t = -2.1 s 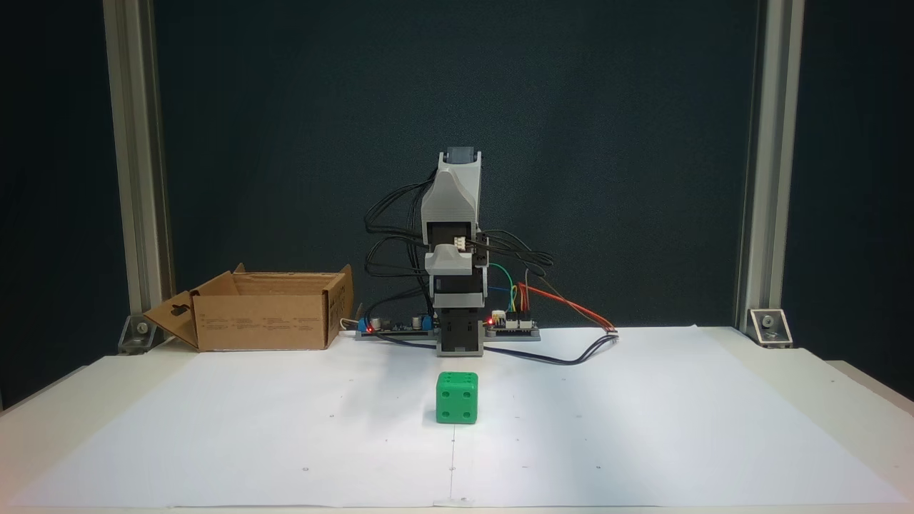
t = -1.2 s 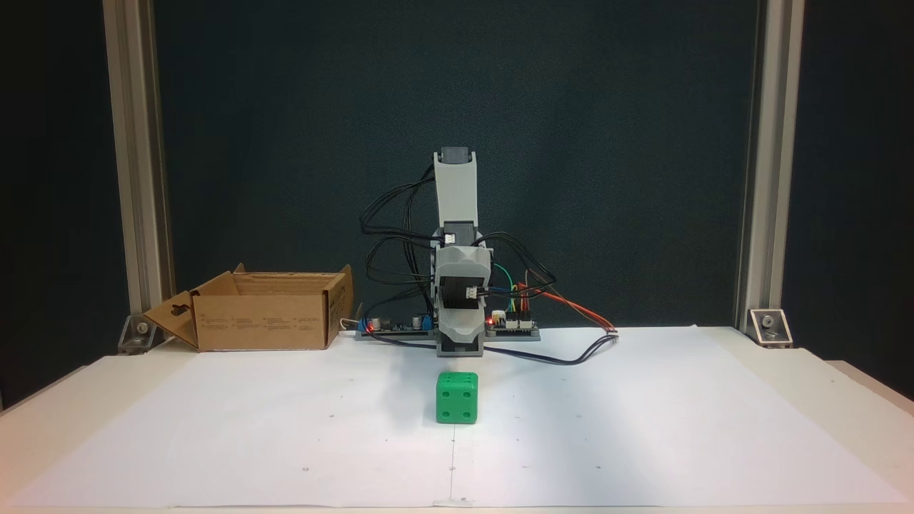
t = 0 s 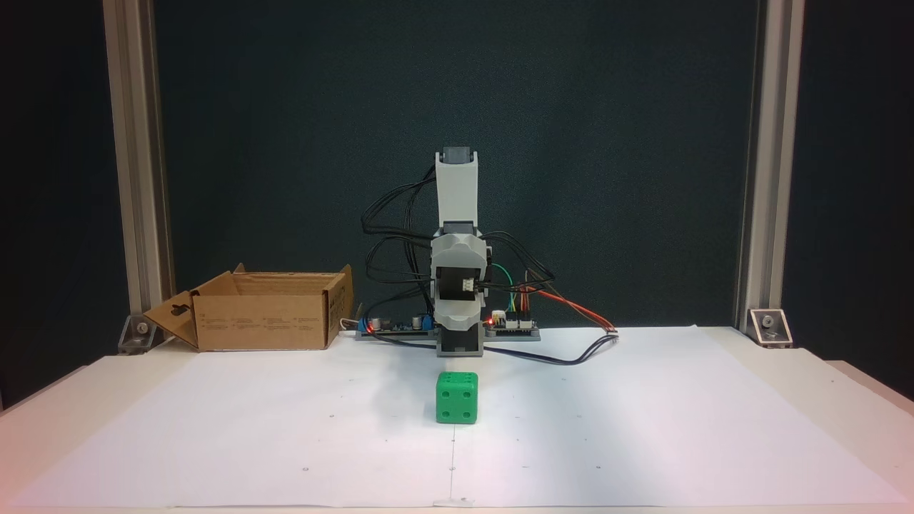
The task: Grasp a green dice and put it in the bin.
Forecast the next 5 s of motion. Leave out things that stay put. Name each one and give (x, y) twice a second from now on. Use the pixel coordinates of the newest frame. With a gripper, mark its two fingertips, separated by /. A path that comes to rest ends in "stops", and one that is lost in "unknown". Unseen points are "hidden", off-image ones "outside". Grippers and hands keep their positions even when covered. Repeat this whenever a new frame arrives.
gripper: (470, 209)/(467, 271) (469, 209)/(465, 271) (469, 201)/(466, 262) (466, 237)/(462, 297) (466, 266)/(465, 300) (461, 269)/(466, 289) (460, 323)/(465, 328) (460, 364)/(466, 361) (467, 382)/(471, 376) (468, 406)/(472, 396) (464, 434)/(469, 418)

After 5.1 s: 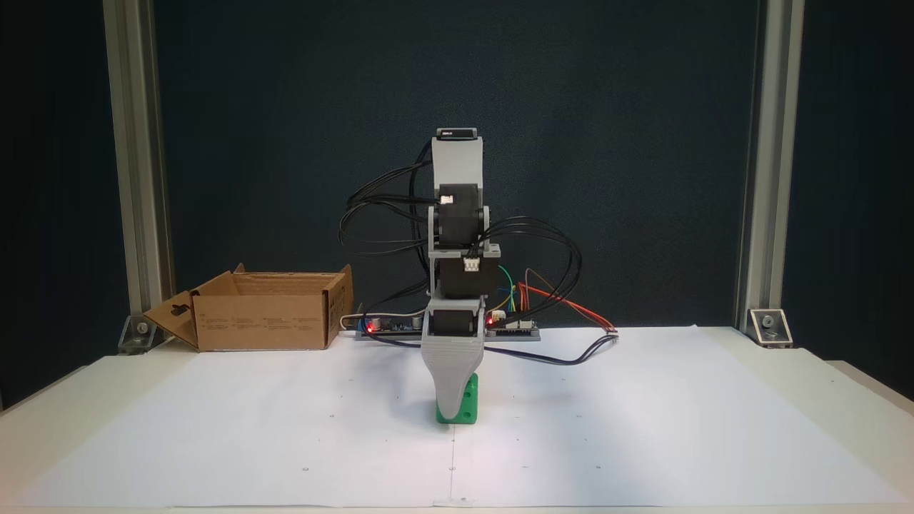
green dice: (456, 398) (456, 363) (457, 327) (395, 287) (291, 244) (284, 287) hidden hidden hidden hidden hidden
gripper: (462, 437)/(467, 420) (458, 448)/(463, 434) (461, 423)/(464, 418) (436, 280)/(443, 292) (228, 220)/(246, 236) (234, 271)/(254, 279) (209, 250)/(242, 268) (190, 95)/(218, 152) (462, 183)/(463, 242) (448, 312)/(451, 356) (447, 245)/(448, 304)

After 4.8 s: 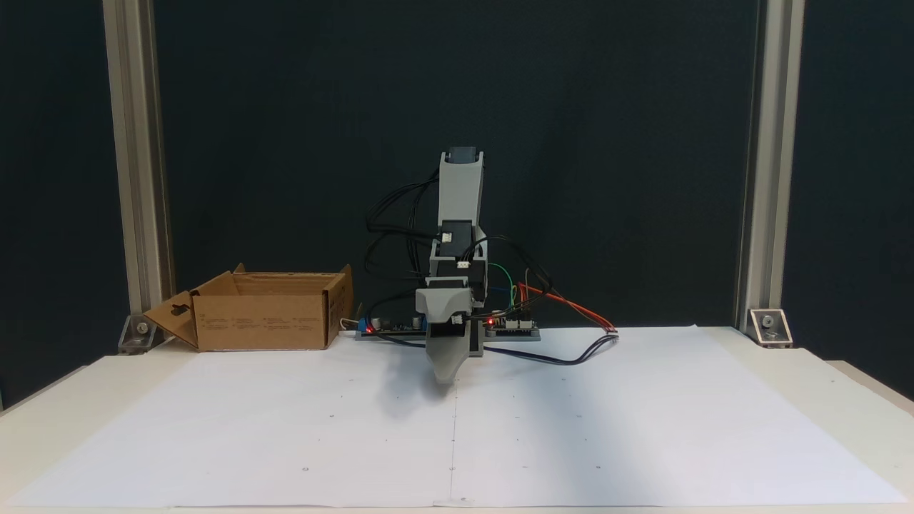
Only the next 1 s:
gripper: (445, 279)/(448, 333) (449, 189)/(449, 248) (451, 149)/(450, 199)

